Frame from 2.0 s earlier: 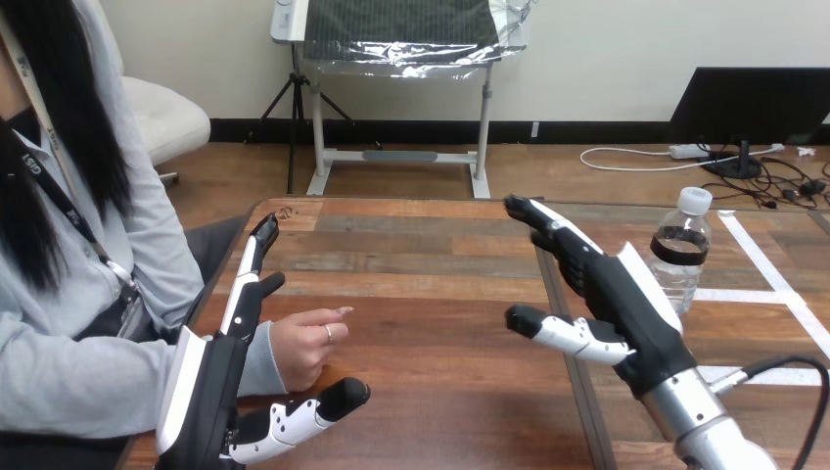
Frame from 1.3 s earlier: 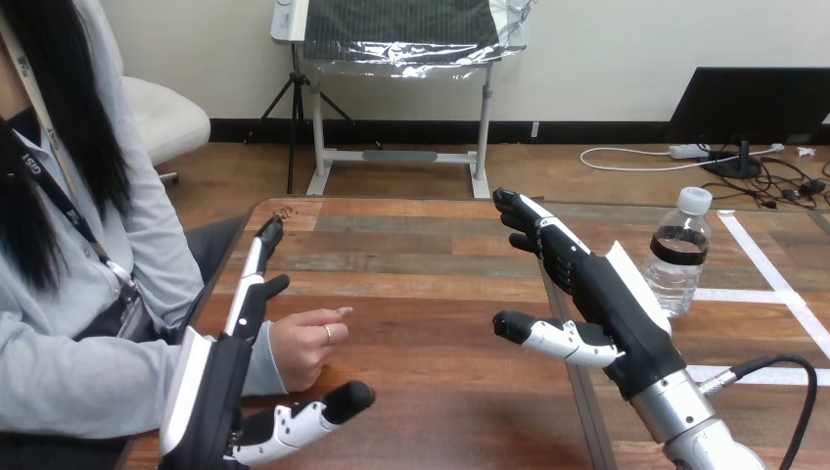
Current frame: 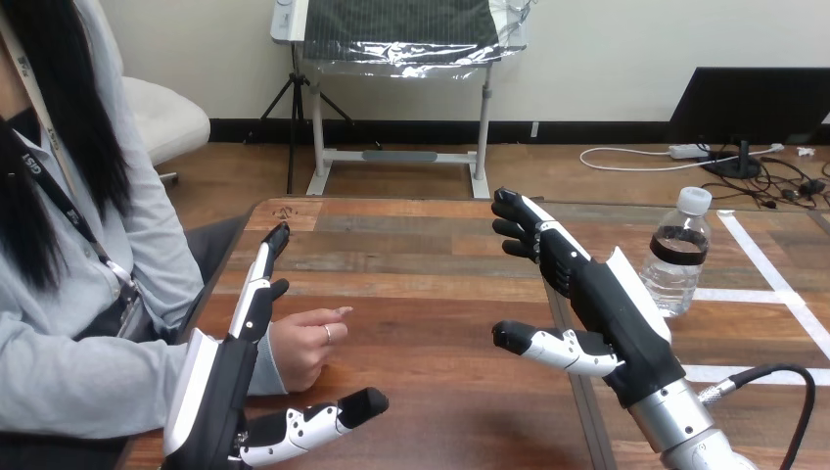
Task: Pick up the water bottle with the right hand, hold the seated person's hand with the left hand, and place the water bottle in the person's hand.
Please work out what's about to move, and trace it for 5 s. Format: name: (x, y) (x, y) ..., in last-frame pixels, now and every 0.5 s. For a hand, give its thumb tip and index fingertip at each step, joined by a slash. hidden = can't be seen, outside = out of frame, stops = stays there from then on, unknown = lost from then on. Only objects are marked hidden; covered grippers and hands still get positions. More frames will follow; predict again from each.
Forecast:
right robot hand: (498, 334)/(498, 195) (506, 325)/(507, 188) (535, 295)/(541, 166) (572, 243)/(592, 111) (599, 198)/(635, 72) (624, 154)/(677, 37) (644, 117)/(713, 11) (647, 107)/(721, 25) (642, 118)/(718, 45) (638, 145)/(716, 87) (638, 180)/(713, 135)

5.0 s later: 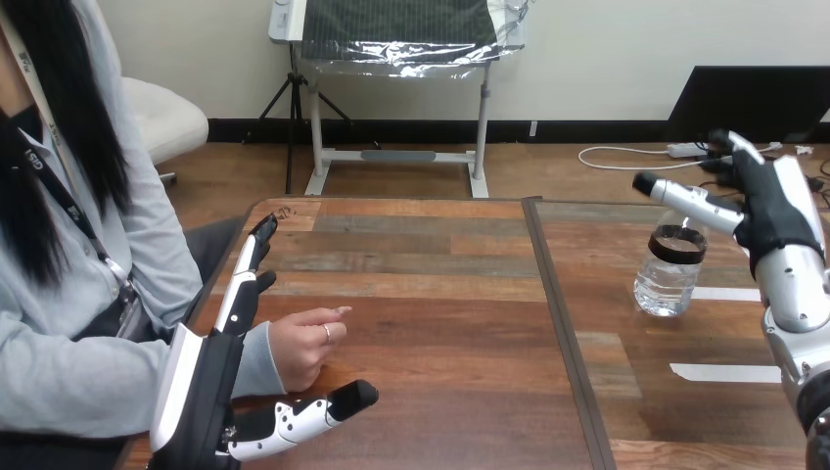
clear water bottle with black band: (674, 256) (674, 256) (673, 256) (666, 257) (655, 258) (646, 259) (641, 261) (635, 262) (634, 262) (634, 262) (626, 264)
left robot hand: (371, 391)/(274, 216) (366, 392)/(266, 211) (358, 396)/(256, 211) (354, 401)/(252, 212) (354, 404)/(253, 214) (352, 410)/(253, 219) (349, 418)/(251, 226) (346, 427)/(249, 234) (342, 428)/(246, 238) stops
right robot hand: (638, 180)/(713, 135) (635, 207)/(706, 165) (632, 221)/(704, 180) (628, 235)/(701, 192) (621, 246)/(692, 204) (612, 257)/(680, 214) (602, 268)/(670, 223) (592, 278)/(661, 232) (587, 278)/(659, 234) (586, 280)/(658, 235) (582, 282)/(647, 235)

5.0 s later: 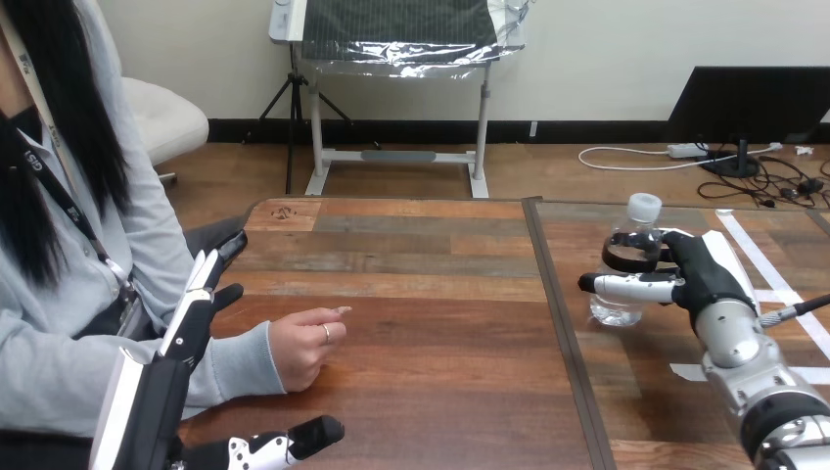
clear water bottle with black band: (626, 264) (609, 272) (602, 278) (596, 276) (590, 267) (583, 251) (574, 242) (562, 236) (550, 230) (543, 223) (540, 219)
left robot hand: (338, 427)/(244, 234) (338, 429)/(245, 238) (337, 434)/(243, 246) (337, 437)/(243, 249) (338, 435)/(245, 251) (343, 430)/(255, 257) (339, 420)/(256, 255) (309, 425)/(248, 267) (274, 433)/(238, 283) (244, 437)/(226, 298) (235, 422)/(231, 293)
right robot hand: (582, 282)/(647, 235) (577, 278)/(612, 244) (575, 276)/(590, 252) (569, 270)/(579, 252) (565, 259)/(575, 242) (561, 245)/(572, 227) (554, 238)/(564, 217) (543, 232)/(552, 211) (534, 226)/(540, 205) (529, 222)/(534, 199) (527, 220)/(531, 194)

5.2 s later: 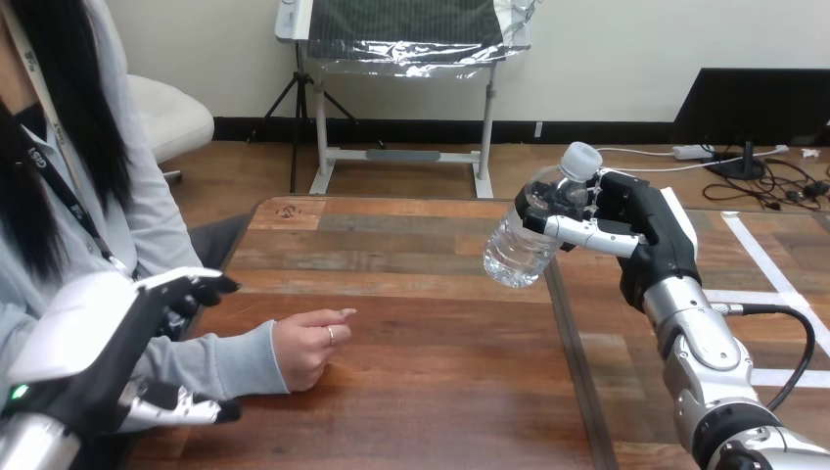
clear water bottle with black band: (539, 218) (541, 215) (543, 212) (545, 212) (547, 217) (555, 213) (556, 200) (559, 190) stops
left robot hand: (237, 410)/(237, 286) (243, 421)/(243, 300) (248, 431)/(249, 314) (253, 438)/(255, 323) (257, 440)/(262, 326) (259, 439)/(263, 340) (261, 439)/(267, 352) (261, 439)/(268, 356) (261, 444)/(270, 357) (262, 449)/(272, 358) (263, 453)/(272, 361)
right robot hand: (527, 219)/(530, 193) (530, 218)/(529, 192) (534, 216)/(527, 190) (536, 218)/(527, 191) (537, 225)/(529, 196) (545, 219)/(536, 191) (547, 210)/(538, 179) (549, 203)/(538, 171) (552, 201)/(541, 169) stops
person's hand with ring: (354, 312)/(348, 332) (355, 320)/(348, 339) (356, 329)/(349, 346) (358, 335)/(350, 352) (362, 339)/(353, 356) (368, 353)/(358, 367) (375, 377)/(361, 386) (383, 370)/(367, 382) (384, 372)/(368, 388) (385, 374)/(369, 394) (384, 381)/(368, 402)

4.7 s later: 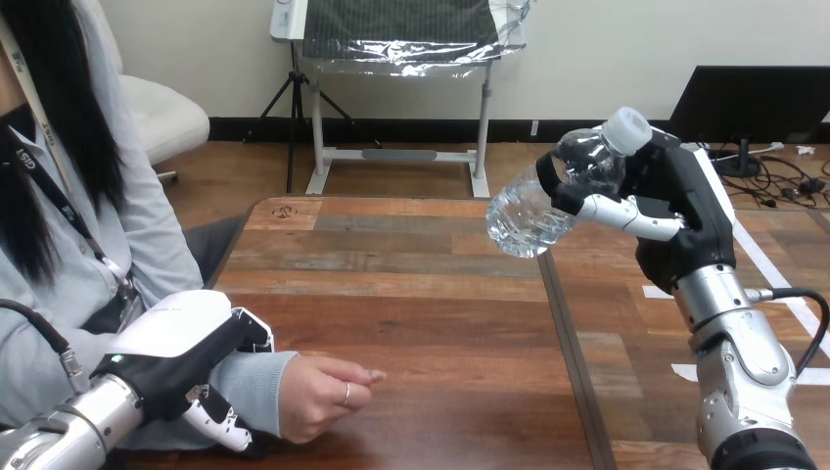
clear water bottle with black band: (565, 184) (563, 187) (557, 191) (531, 202) (500, 219) (470, 242) (459, 259) (447, 276) (444, 288) (444, 299) (445, 304)
left robot hand: (262, 451)/(272, 358) (264, 454)/(272, 363) (267, 454)/(272, 364) (273, 441)/(278, 348) (280, 427)/(286, 331) (289, 413)/(295, 314) (294, 401)/(301, 302) (300, 389)/(307, 291) (304, 387)/(312, 290) (308, 387)/(316, 291) (310, 385)/(320, 291)
right robot hand: (556, 200)/(545, 165) (554, 201)/(543, 167) (548, 205)/(536, 171) (525, 216)/(512, 183) (495, 235)/(481, 200) (467, 259)/(452, 224) (455, 277)/(439, 243) (443, 295)/(427, 262) (440, 308)/(424, 274) (438, 320)/(423, 285) (438, 326)/(424, 289)
person's hand with ring: (385, 375)/(370, 396) (384, 385)/(367, 405) (383, 387)/(369, 409) (388, 361)/(387, 391) (388, 322)/(417, 378) (389, 289)/(448, 373) (398, 295)/(457, 366) (407, 300)/(466, 360) (409, 308)/(466, 361) (410, 316)/(463, 365) (410, 319)/(461, 366)

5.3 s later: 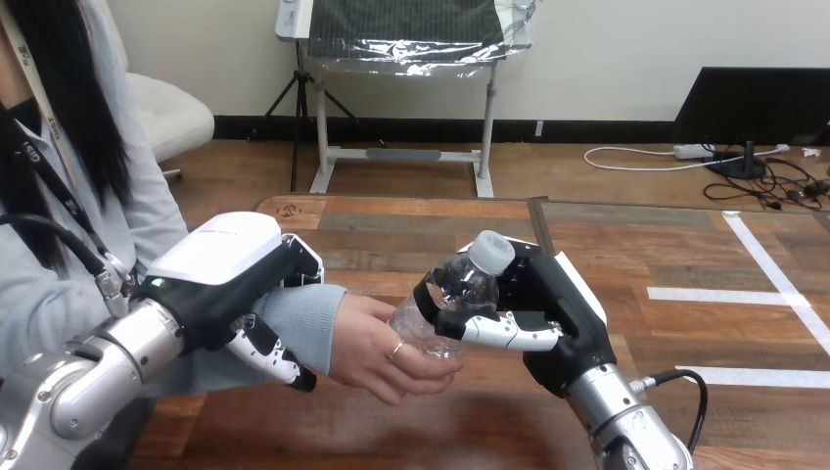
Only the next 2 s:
clear water bottle with black band: (447, 302) (449, 300) (444, 290) (446, 274) (449, 270)
left robot hand: (311, 383)/(320, 288) (311, 380)/(320, 284) (309, 380)/(321, 281) (320, 376)/(336, 270) (340, 367)/(358, 254)
right robot hand: (438, 325)/(425, 287) (440, 319)/(425, 283) (437, 313)/(428, 269) (435, 308)/(444, 237) (438, 296)/(444, 213)
person's hand with ring: (410, 317)/(460, 365) (410, 313)/(462, 361) (406, 306)/(460, 348) (409, 301)/(464, 334) (410, 300)/(468, 331)

